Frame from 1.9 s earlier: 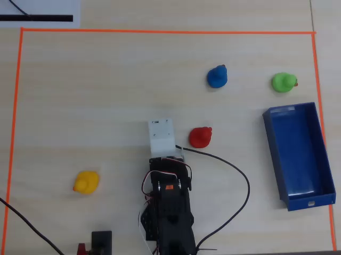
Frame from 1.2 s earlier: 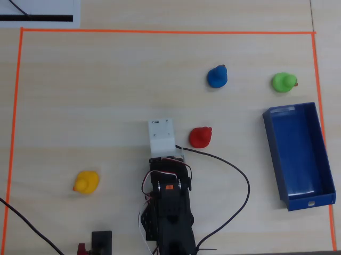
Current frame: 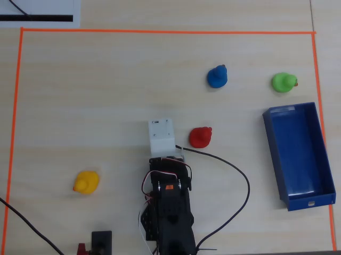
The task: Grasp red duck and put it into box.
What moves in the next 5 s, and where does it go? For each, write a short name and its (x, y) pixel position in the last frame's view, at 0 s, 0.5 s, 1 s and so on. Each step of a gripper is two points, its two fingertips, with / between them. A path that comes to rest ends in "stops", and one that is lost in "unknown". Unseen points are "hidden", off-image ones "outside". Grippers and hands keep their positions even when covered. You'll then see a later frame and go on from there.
red duck: (200, 137) (200, 137) (200, 137) (200, 137) (200, 137) (200, 137) (200, 137) (200, 137) hidden hidden (239, 101)
gripper: (166, 158)/(164, 158) (166, 158)/(160, 159) (165, 145)/(165, 145) (193, 94)/(192, 93) (231, 108)/(217, 99) (220, 126)/(206, 118) (212, 131)/(198, 124) (209, 137)/(195, 130) (210, 134)/(197, 126) (211, 134)/(207, 132) (225, 112)/(222, 109)

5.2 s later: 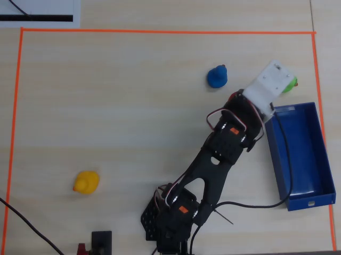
red duck: (239, 101) (306, 115) hidden hidden hidden hidden hidden (296, 139) stops
gripper: (250, 99)/(247, 96) (323, 112)/(321, 108) (318, 133)/(316, 129) (326, 132)/(324, 128) (310, 140)/(308, 136) (311, 139)/(305, 128) (309, 111)/(305, 99) (186, 130)/(186, 130) (168, 155)/(168, 155) (167, 154)/(167, 154) (167, 157)/(167, 157)

